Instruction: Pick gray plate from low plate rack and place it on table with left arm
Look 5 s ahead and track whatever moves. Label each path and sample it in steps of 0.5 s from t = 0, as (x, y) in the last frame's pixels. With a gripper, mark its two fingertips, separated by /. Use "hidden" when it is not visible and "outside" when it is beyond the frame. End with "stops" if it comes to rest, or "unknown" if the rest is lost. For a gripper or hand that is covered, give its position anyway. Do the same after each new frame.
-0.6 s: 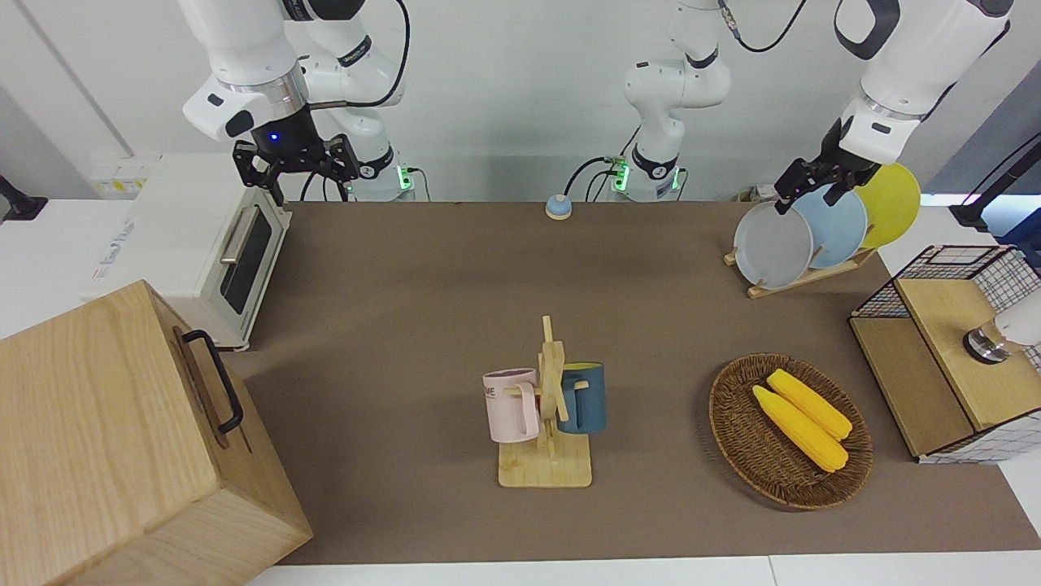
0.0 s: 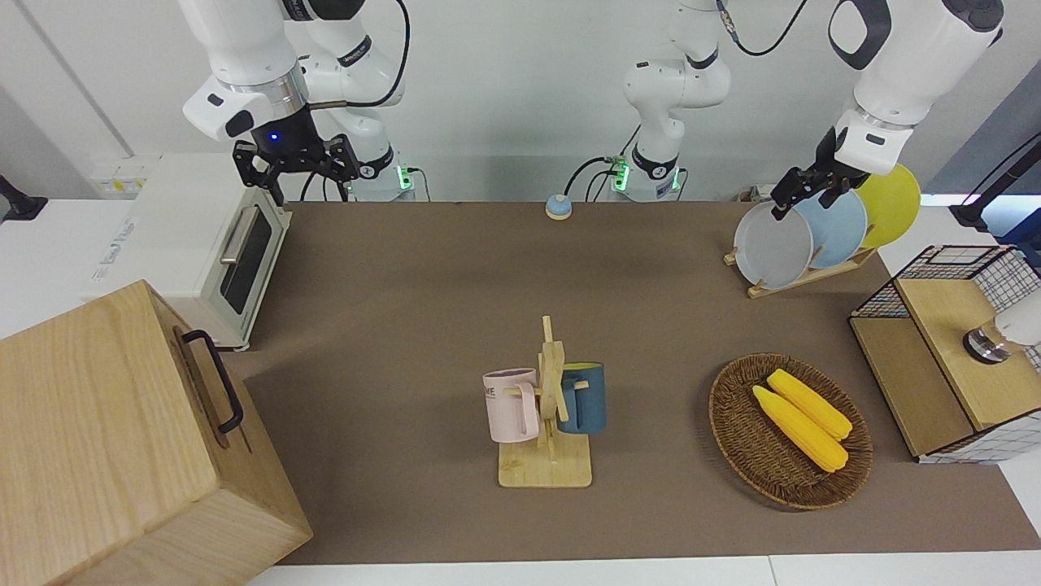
gray plate: (774, 244) (774, 244) (774, 244) (774, 244) (774, 244) (774, 244) (775, 244) (777, 244) (781, 242) (783, 238) (754, 240)
robot's left gripper: (778, 217)/(821, 205) (781, 218)/(827, 205) (779, 224)/(827, 208) (783, 220)/(831, 206) (781, 220)/(828, 207) (782, 223)/(828, 210) (790, 228)/(810, 222) (790, 227)/(797, 225) (794, 225)/(800, 223) (799, 217)/(804, 215) (773, 217)/(778, 216)

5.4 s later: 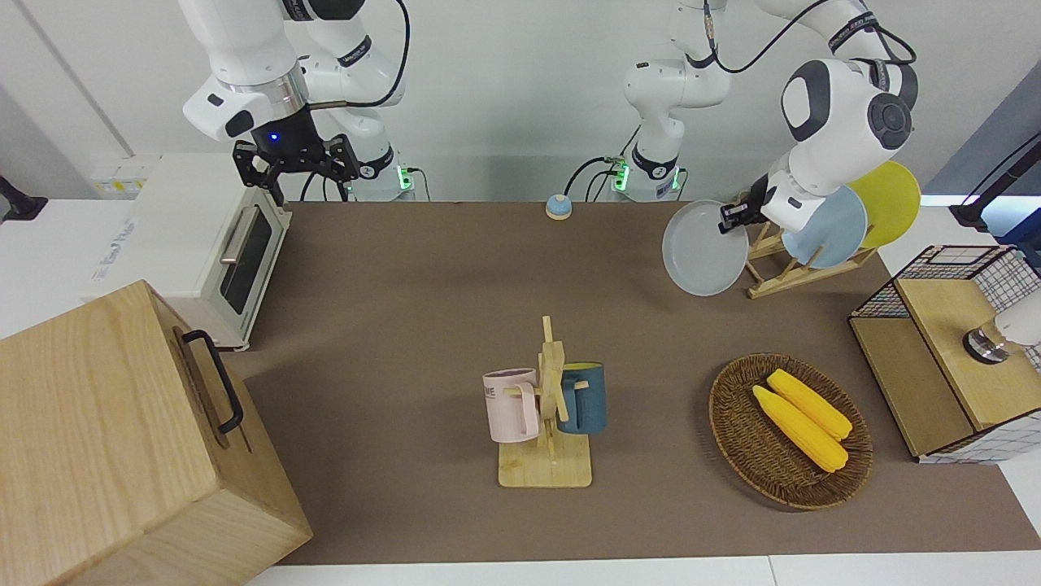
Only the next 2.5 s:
gray plate: (706, 247) (681, 261) (656, 273) (645, 281) stops
robot's left gripper: (725, 228)/(729, 227) (677, 258)/(681, 258) (674, 253)/(679, 253) (657, 259)/(691, 253) (699, 265)/(737, 257) (757, 233)/(798, 222)

